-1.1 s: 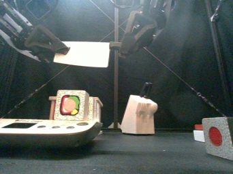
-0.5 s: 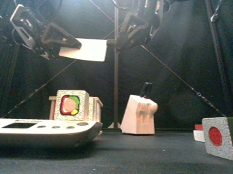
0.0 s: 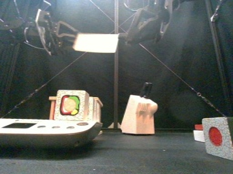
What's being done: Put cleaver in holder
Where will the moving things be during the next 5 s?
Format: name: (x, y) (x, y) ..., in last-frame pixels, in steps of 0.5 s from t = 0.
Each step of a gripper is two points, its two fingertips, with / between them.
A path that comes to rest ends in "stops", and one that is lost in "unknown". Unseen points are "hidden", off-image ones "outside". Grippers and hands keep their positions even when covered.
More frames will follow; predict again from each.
cleaver with black handle: (102, 42) (122, 41) (136, 54) (145, 68) (148, 76) (150, 80) (150, 82) (150, 83) (148, 84) (147, 85) (145, 85)
left gripper: (83, 37)/(81, 48) (86, 48)/(84, 53) (84, 53)/(84, 55) (84, 55)/(83, 57) (83, 56)/(82, 58) stops
right gripper: (127, 39)/(125, 41) (140, 32)/(138, 35) (150, 42)/(148, 43) (156, 54)/(153, 54) (159, 61)/(156, 60) (161, 65)/(157, 65) (161, 67)/(157, 67) (160, 68)/(156, 67) (158, 69)/(154, 68) (155, 70)/(152, 69) (153, 70)/(150, 69)

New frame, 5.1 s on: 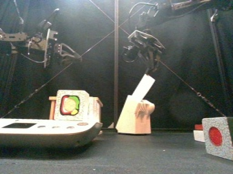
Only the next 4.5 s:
cleaver with black handle: (145, 85) (146, 86) (146, 87) (146, 86) (147, 86) (146, 86) (144, 86) (142, 86) (139, 88) (136, 91)
wooden knife block: (135, 115) (135, 115) (135, 115) (135, 115) (135, 115) (134, 115) (133, 115) (131, 116) stops
right gripper: (153, 70)/(150, 69) (151, 73)/(150, 70) (150, 74)/(151, 70) (154, 70)/(154, 66) (157, 71)/(155, 68) (158, 72)/(154, 70) (155, 71)/(151, 69) (151, 71)/(148, 70) (147, 74)/(144, 73) (144, 77)/(140, 76)

